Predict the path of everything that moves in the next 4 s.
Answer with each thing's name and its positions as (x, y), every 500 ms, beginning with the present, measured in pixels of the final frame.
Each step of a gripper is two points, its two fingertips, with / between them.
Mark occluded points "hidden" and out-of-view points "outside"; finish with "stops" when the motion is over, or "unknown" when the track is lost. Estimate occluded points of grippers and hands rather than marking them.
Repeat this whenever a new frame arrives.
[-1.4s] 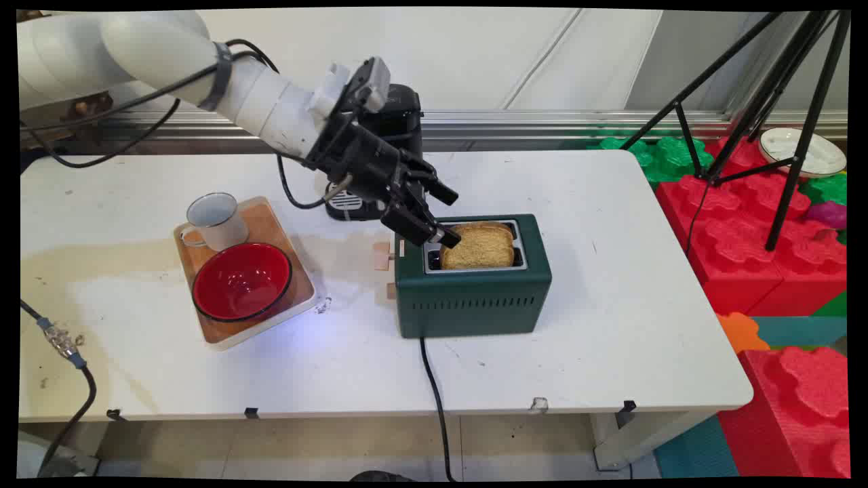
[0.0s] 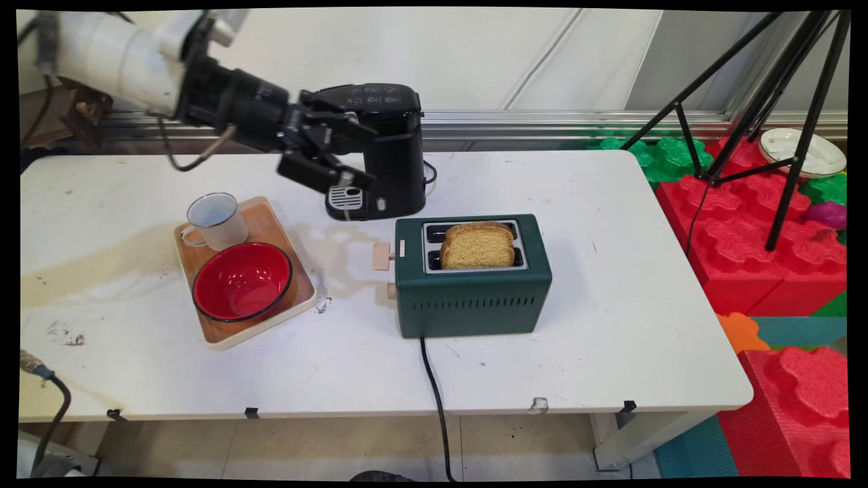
black robot gripper: (374, 136)/(370, 182) (323, 145)/(315, 193) (317, 164)/(307, 213) (343, 180)/(337, 231) (372, 199)/(366, 242) (380, 229)/(376, 242) (385, 241)/(382, 248) (390, 251)/(387, 257) (392, 259)/(389, 264)

